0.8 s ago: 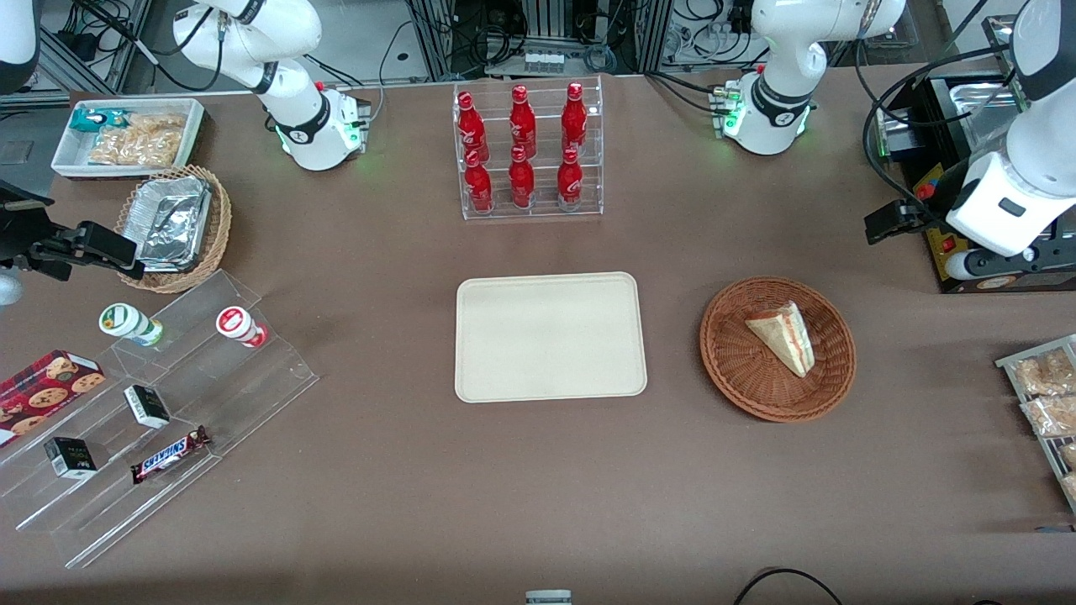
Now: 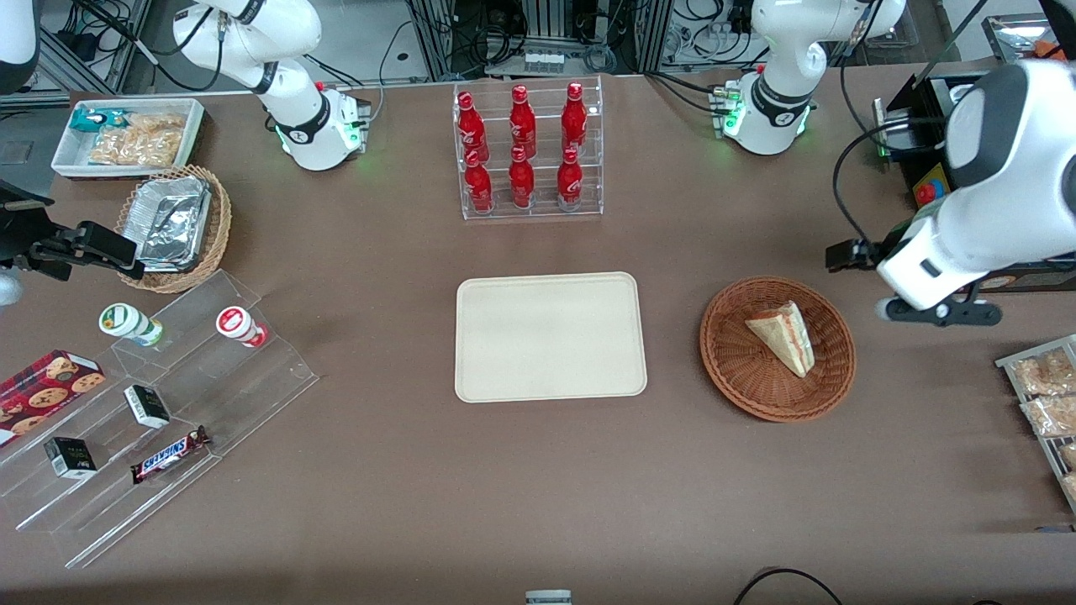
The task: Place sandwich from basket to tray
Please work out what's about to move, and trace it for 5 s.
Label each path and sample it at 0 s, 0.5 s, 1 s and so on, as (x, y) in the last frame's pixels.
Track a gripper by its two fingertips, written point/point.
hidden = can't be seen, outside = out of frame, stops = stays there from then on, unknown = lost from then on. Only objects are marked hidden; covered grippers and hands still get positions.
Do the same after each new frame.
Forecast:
triangular sandwich: (783, 336) (783, 336) (783, 336) (783, 336) (783, 336) (777, 338) (662, 351) (621, 346) (579, 341) (543, 336) (543, 336)
gripper: (833, 267)/(895, 270) (788, 298)/(841, 298) (777, 319)/(818, 299) (770, 337)/(799, 308) (772, 333)/(789, 317) (773, 319)/(780, 316) (664, 329)/(672, 328) (562, 316)/(570, 315) (541, 312)/(548, 311) (529, 318)/(556, 315) (539, 318)/(587, 309)

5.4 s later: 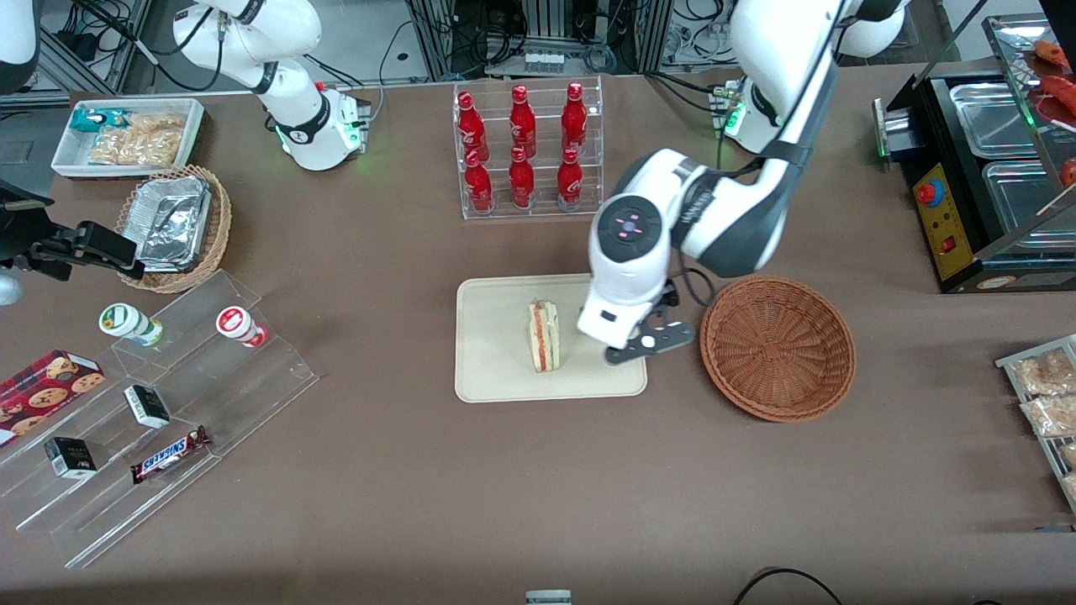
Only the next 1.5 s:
gripper: (606, 330)/(656, 313) (720, 318)/(775, 307) (813, 271)/(873, 269) (877, 242)/(945, 242)

